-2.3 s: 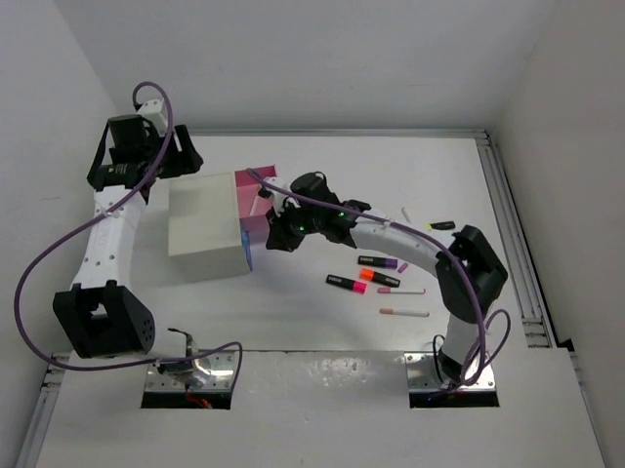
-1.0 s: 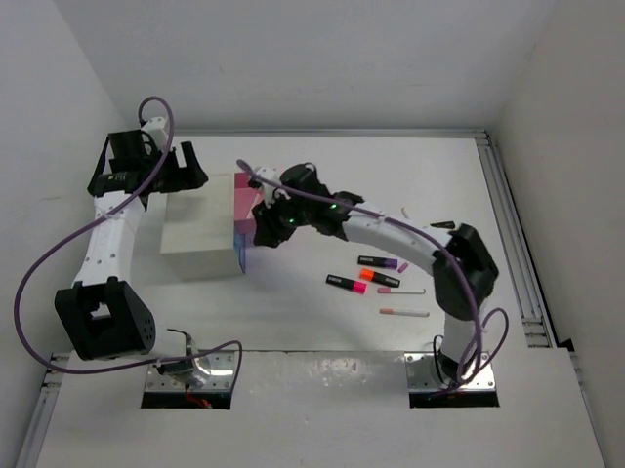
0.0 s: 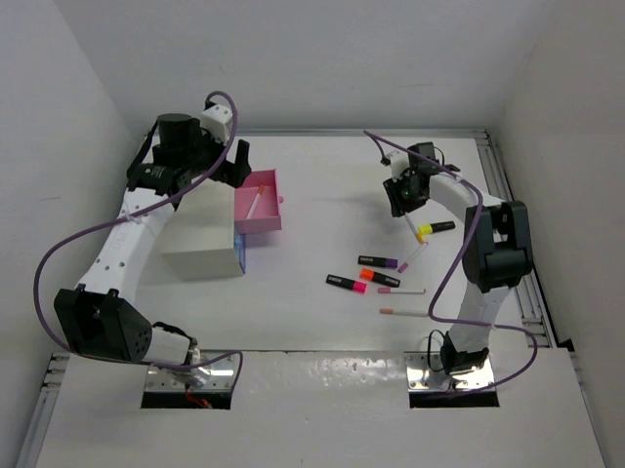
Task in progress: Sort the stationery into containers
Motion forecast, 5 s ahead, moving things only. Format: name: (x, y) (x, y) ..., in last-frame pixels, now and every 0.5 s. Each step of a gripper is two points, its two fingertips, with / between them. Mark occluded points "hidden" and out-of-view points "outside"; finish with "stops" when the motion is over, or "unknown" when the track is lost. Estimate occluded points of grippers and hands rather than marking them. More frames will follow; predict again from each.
white pen with yellow cap: (412, 225) (412, 225) (412, 226) (388, 227) (351, 241) (330, 245) (315, 228) (300, 211) (267, 191) (253, 183) (257, 205)
robot's left gripper: (220, 154)/(251, 169) (224, 157)/(254, 172) (228, 161)/(257, 177) (256, 181)/(276, 204) (304, 212)/(301, 244) (318, 229)/(309, 255) (321, 244)/(314, 259) (308, 245)/(307, 250) (256, 205)/(259, 207) (246, 196)/(250, 197) (241, 178)/(262, 184)
robot's right gripper: (394, 214)/(403, 210) (405, 223)/(412, 219) (408, 227)/(412, 226) (388, 233)/(390, 232) (342, 238)/(343, 237) (332, 257)/(332, 257) (322, 263)/(323, 263) (337, 214)/(340, 214) (378, 221)/(384, 222) (388, 236)/(397, 237) (403, 245)/(415, 248)

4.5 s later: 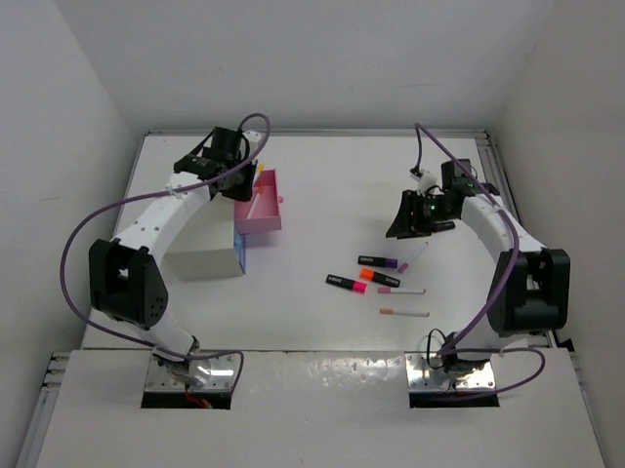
white pen with yellow cap: (253, 181) (257, 204) (250, 209) (245, 206) stops
white pen with violet cap: (413, 257) (413, 257) (413, 257) (413, 257) (413, 259) (409, 252) (399, 235) (355, 209) (312, 192) (282, 183) (255, 184)
robot's left gripper: (246, 195)/(250, 196) (241, 181)/(261, 187) (256, 162)/(277, 176) (277, 174)/(292, 196) (275, 176)/(290, 198) (273, 178)/(288, 200) (273, 180)/(289, 200) (280, 172)/(295, 179) (298, 172)/(309, 175) (295, 171)/(297, 171) (262, 158)/(266, 159)
robot's right gripper: (387, 235)/(396, 236) (401, 245)/(413, 247) (412, 244)/(422, 241) (415, 251)/(415, 238) (415, 263)/(411, 252) (416, 261)/(415, 259) (413, 262)/(412, 260) (351, 198)/(351, 197) (309, 194)/(309, 194) (302, 198)/(304, 197) (362, 206)/(370, 204)

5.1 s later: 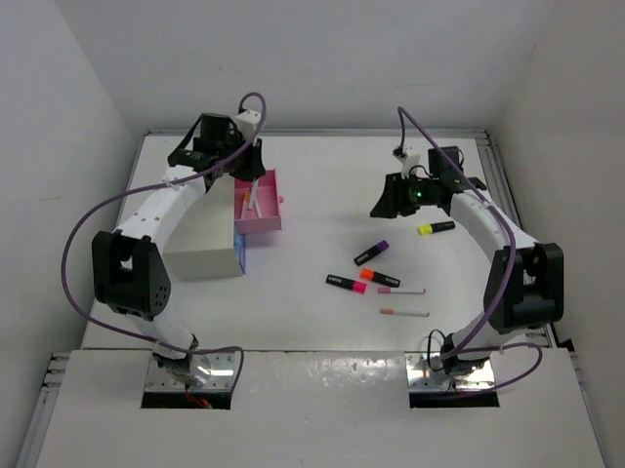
white pen with violet cap: (254, 189) (251, 202) stops
white pen with pink cap: (401, 291) (401, 291) (401, 291) (401, 291) (402, 294) (380, 269) (331, 207) (317, 185) (296, 169) (280, 175) (267, 194)
robot's left gripper: (262, 169)/(265, 171) (252, 182)/(272, 190) (258, 167)/(280, 175) (263, 168)/(283, 177) (261, 167)/(280, 176) (260, 173)/(277, 179) (293, 164)/(301, 171) (309, 171)/(315, 178) (315, 175)/(315, 176) (269, 176)/(272, 177) (258, 190)/(268, 195)
robot's right gripper: (371, 214)/(380, 211) (397, 272)/(405, 265) (411, 307)/(415, 296) (409, 293)/(413, 283) (412, 293)/(412, 290) (385, 270)/(385, 268) (329, 218)/(330, 216) (315, 198)/(316, 197) (309, 197)/(312, 195) (363, 237)/(372, 232) (393, 276)/(401, 268)

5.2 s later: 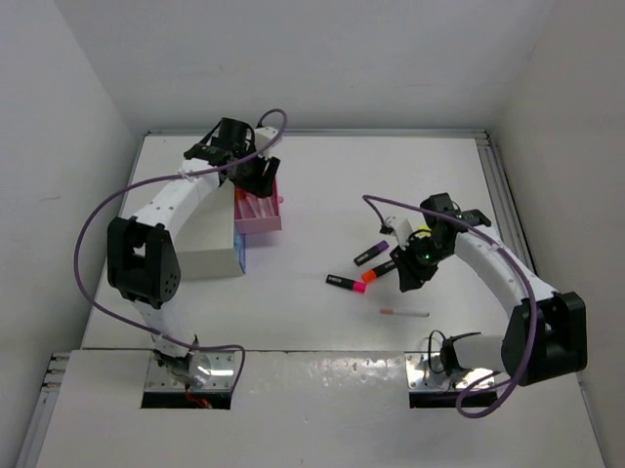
white pen with peach cap: (404, 313) (404, 313) (405, 314) (399, 305) (362, 253) (312, 203) (291, 178) (270, 171) (247, 201) (263, 203) (263, 203)
robot's left gripper: (256, 184)/(272, 193) (262, 162)/(280, 171) (266, 169)/(283, 179) (266, 170)/(283, 180) (275, 176)/(291, 184) (295, 168)/(304, 173) (306, 174)/(306, 174) (265, 154)/(268, 154) (250, 176)/(261, 181) (223, 153)/(239, 157) (131, 175)/(152, 174)
robot's right gripper: (400, 289)/(405, 283) (409, 323)/(412, 316) (406, 313)/(409, 303) (412, 318)/(413, 314) (360, 248)/(361, 246) (312, 212)/(312, 212) (300, 201)/(302, 200) (317, 195)/(324, 193) (318, 198)/(325, 197) (308, 188)/(313, 188) (303, 200)/(306, 200)

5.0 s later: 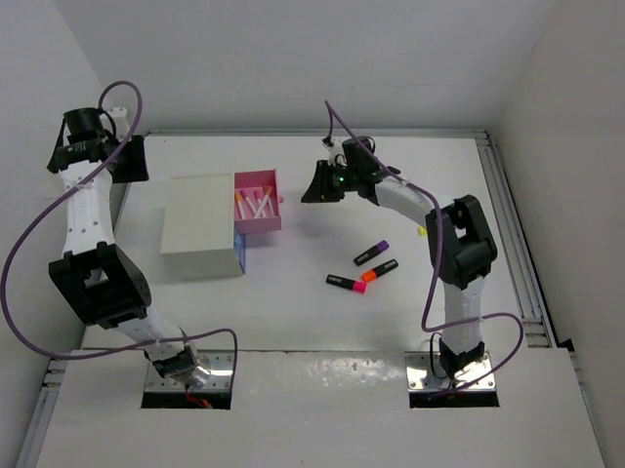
pink drawer: (258, 201) (257, 202) (248, 203) (233, 203) (225, 203) stops
white pen with violet cap: (251, 205) (250, 205) (242, 206) (230, 207) hidden hidden hidden hidden hidden hidden hidden
white pen with pink cap: (260, 204) (259, 204) (251, 205) (239, 206) hidden hidden hidden hidden hidden hidden hidden
white pen with peach cap: (263, 203) (262, 203) (255, 204) (242, 205) hidden hidden hidden hidden hidden hidden hidden
white pen with orange cap: (269, 201) (268, 201) (260, 203) (247, 204) hidden hidden hidden hidden hidden hidden hidden
robot's left gripper: (128, 177)/(150, 176) (141, 210)/(160, 210) (150, 217)/(168, 216) (151, 217)/(169, 216) (155, 217)/(172, 216) (156, 206)/(173, 206) (146, 187)/(166, 187) (170, 161)/(188, 170) (191, 200)/(207, 210) (189, 217)/(204, 225) (182, 237)/(197, 244)
robot's right gripper: (302, 200)/(306, 200) (288, 206)/(291, 206) (272, 210)/(276, 209) (249, 216)/(252, 215) (240, 216)/(244, 216) (241, 218)/(246, 217) (261, 216)/(265, 216) (253, 246)/(256, 247) (242, 251)/(246, 252) (240, 247)/(245, 249) (242, 244)/(247, 247)

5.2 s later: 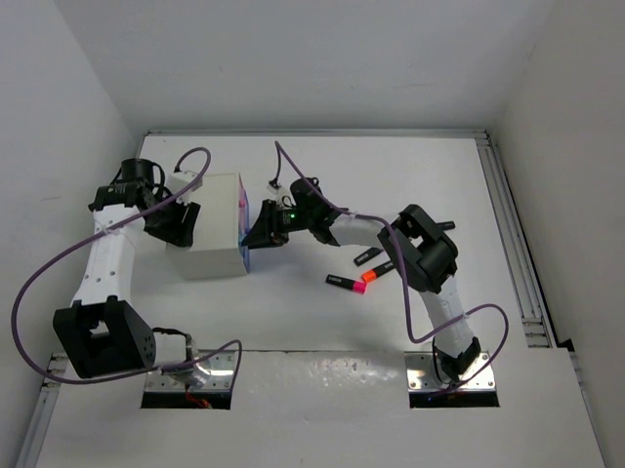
light blue drawer: (224, 244) (220, 245) (220, 245) (220, 245) (220, 245) (220, 245) (220, 245) (233, 245) (252, 245) stops
robot's left gripper: (173, 236)/(191, 244) (168, 235)/(188, 243) (168, 235)/(188, 243) (168, 234)/(188, 242) (168, 234)/(188, 242) (168, 234)/(188, 241) (169, 233)/(188, 240) (168, 232)/(188, 239) (168, 231)/(188, 238) (167, 230)/(187, 237) (173, 221)/(194, 230)
robot's right gripper: (243, 243)/(248, 245) (241, 241)/(246, 243) (239, 239)/(245, 243) (236, 238)/(240, 242) (236, 239)/(240, 243) (236, 242)/(239, 246) (237, 245)/(239, 247) (253, 244)/(254, 246) (277, 244)/(279, 246) (291, 245)/(291, 246) (294, 243)/(298, 246)

